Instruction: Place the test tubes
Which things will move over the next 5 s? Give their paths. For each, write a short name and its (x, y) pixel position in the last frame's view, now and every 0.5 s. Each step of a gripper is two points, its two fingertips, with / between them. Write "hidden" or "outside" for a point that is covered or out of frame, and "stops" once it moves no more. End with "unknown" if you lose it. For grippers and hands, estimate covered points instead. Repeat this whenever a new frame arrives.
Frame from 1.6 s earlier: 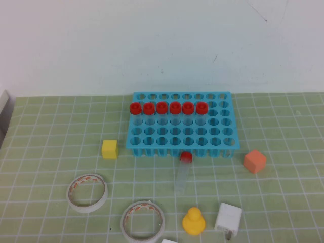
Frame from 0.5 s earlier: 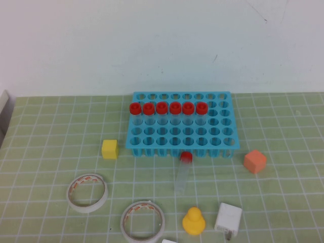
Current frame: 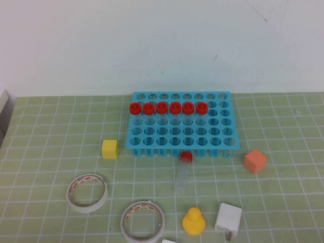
right gripper: outside outside outside outside outside outside outside (171, 181)/(194, 175) (175, 184)/(196, 178) (179, 188)/(199, 182) (187, 194)/(201, 188)

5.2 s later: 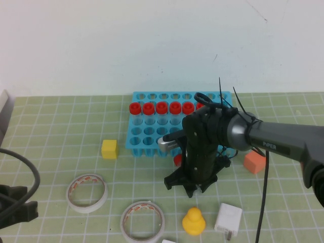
clear test tube with red cap: (187, 176) (181, 158) (166, 114) (151, 69) (156, 57) (162, 116) (163, 103) (164, 93) (153, 97) (133, 110) (127, 120)
left gripper: outside outside outside outside outside outside outside outside (106, 103)/(123, 109) (94, 93)/(126, 99) (88, 89)/(120, 93)
right gripper: (190, 197)/(202, 191) (185, 174)/(197, 169) (171, 130)/(181, 120) (157, 85)/(165, 72) (167, 85)/(182, 71) (171, 147)/(187, 130) (170, 137)/(190, 119) (169, 127)/(190, 111) (156, 131)/(177, 115) (136, 145)/(155, 125) (129, 153)/(148, 134)

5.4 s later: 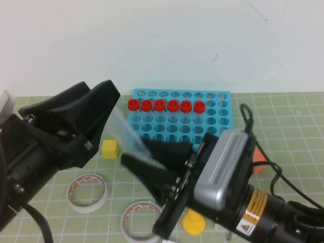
clear test tube with red cap: (122, 129) (120, 129) (118, 129) (117, 131) (119, 135) (119, 135) (119, 133) stops
left gripper: (84, 85)/(115, 88) (86, 92)/(116, 93) (88, 99)/(117, 99) (92, 104)/(121, 105) (99, 104)/(127, 112) (104, 102)/(130, 116) (106, 100)/(132, 117) (108, 98)/(134, 117) stops
right gripper: (123, 159)/(142, 141) (122, 161)/(141, 142) (120, 163)/(139, 144) (115, 170)/(137, 144) (113, 188)/(138, 149) (118, 202)/(140, 157) outside outside outside outside outside

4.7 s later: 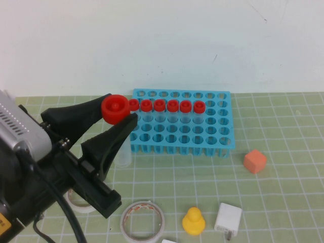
clear test tube with red cap: (119, 131) (119, 131) (134, 138) (159, 150) (173, 131) (185, 112) (183, 99) (190, 85) (213, 91) (219, 97) (219, 99)
left gripper: (109, 98)/(135, 118) (109, 98)/(135, 118) (125, 108)/(149, 125) (151, 124)/(173, 136) (164, 108)/(185, 119) (177, 93)/(196, 102) (175, 79)/(192, 87) (181, 65)/(198, 73) (206, 73)/(221, 81) (215, 79)/(228, 88) (216, 82)/(230, 91)

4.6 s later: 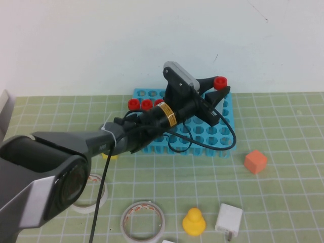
clear test tube with red cap: (219, 98) (220, 100) (220, 102) (220, 104) (219, 103) (218, 102) (215, 101) (218, 101) (217, 102) (215, 107) (213, 113)
left gripper: (216, 79)/(229, 89) (216, 82)/(230, 91) (217, 85)/(231, 93) (217, 87)/(231, 95) (215, 87)/(230, 94) (213, 87)/(228, 93) (210, 86)/(224, 91) (214, 87)/(227, 91) (213, 88)/(227, 93) (210, 94)/(224, 99) (206, 98)/(228, 104)

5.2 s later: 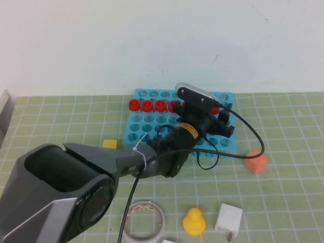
left gripper: (204, 99)/(231, 105) (181, 81)/(202, 87) (159, 63)/(172, 69) (136, 46)/(143, 51) (108, 114)/(113, 119) outside outside outside outside outside outside

